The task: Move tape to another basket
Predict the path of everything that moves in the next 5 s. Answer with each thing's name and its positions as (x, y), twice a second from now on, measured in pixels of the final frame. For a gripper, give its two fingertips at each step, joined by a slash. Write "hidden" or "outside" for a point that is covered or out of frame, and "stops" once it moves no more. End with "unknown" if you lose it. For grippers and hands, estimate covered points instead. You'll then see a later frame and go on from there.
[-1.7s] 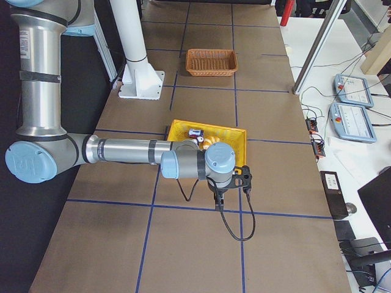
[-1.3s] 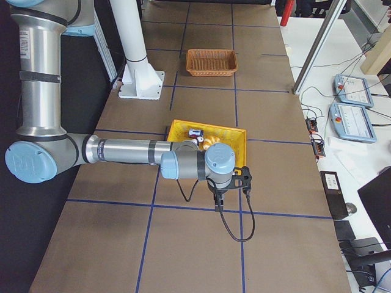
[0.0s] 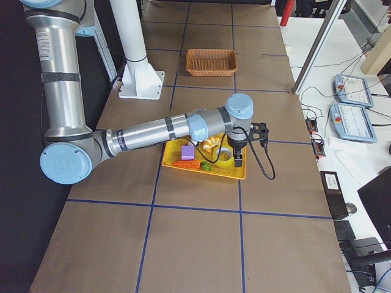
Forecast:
yellow tape roll: (224, 157) (224, 157) (224, 157) (224, 157) (224, 157) (224, 157) (225, 152) (231, 129) (233, 106) (226, 83) (218, 60)
robot's left gripper: outside/(217, 2) outside/(217, 3) outside/(217, 3) outside/(217, 2) outside/(217, 2) outside/(218, 2) outside/(217, 1) outside/(217, 1) outside (222, 5)/(221, 7) (222, 14)/(222, 14)
robot's right gripper: (237, 148)/(239, 167) (229, 140)/(229, 156) (225, 146)/(225, 161) (226, 152)/(226, 167) (224, 157)/(224, 171) (223, 159)/(223, 169) (223, 161)/(223, 164) (227, 149)/(227, 152) (234, 110)/(233, 114) (230, 83)/(229, 86) (218, 62)/(217, 65)

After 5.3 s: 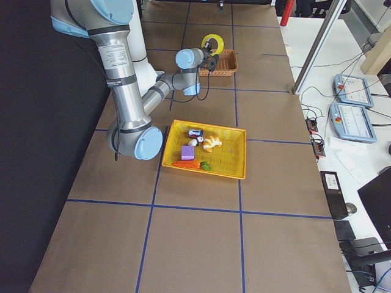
yellow tape roll: (213, 45) (201, 38) (190, 32) (180, 26) (180, 26) (180, 25) (180, 25) (180, 25) (180, 25) (182, 22) (185, 22)
robot's left gripper: (220, 16)/(221, 13) (215, 22)/(218, 15) (204, 19)/(209, 8) (195, 18)/(202, 5) (190, 20)/(198, 7) (183, 24)/(192, 12) (179, 26)/(187, 13) (178, 26)/(185, 15) (181, 22)/(181, 22) (181, 22)/(181, 22) (190, 21)/(190, 21)
robot's right gripper: (210, 52)/(209, 55) (199, 42)/(198, 45) (187, 37)/(186, 40) (179, 33)/(178, 36) (178, 32)/(177, 35) (179, 32)/(178, 35) (180, 32)/(179, 35) (179, 33)/(178, 36) (180, 30)/(178, 40) (181, 28)/(177, 43) (187, 30)/(183, 46)

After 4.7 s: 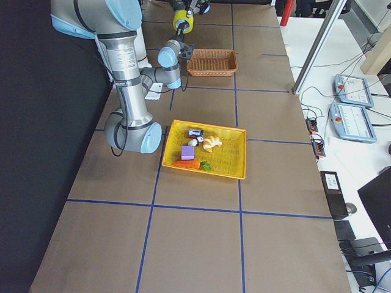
yellow tape roll: (183, 21) (188, 23) (195, 32) (198, 45) (202, 54) (207, 60) (209, 63) stops
robot's left gripper: (185, 20)/(185, 20) (194, 26)/(194, 26) (199, 38)/(199, 38) (201, 52)/(201, 52) (202, 61)/(202, 61) (207, 65)/(208, 66) (212, 58)/(212, 65) (219, 43)/(218, 50) (226, 21)/(224, 27) (226, 8)/(225, 12) (225, 1)/(224, 5)
robot's right gripper: (182, 28)/(178, 43) (195, 35)/(191, 51) (218, 55)/(215, 71) (233, 81)/(231, 97) (238, 101)/(240, 115) (239, 113)/(241, 127) (239, 119)/(241, 134) (228, 140)/(232, 157) (215, 171)/(218, 192) (213, 185)/(215, 207) (215, 184)/(216, 205)

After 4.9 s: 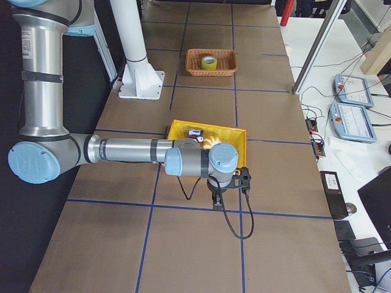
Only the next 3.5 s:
robot's left gripper: (226, 2)/(224, 6) outside/(222, 2) outside/(221, 0) stops

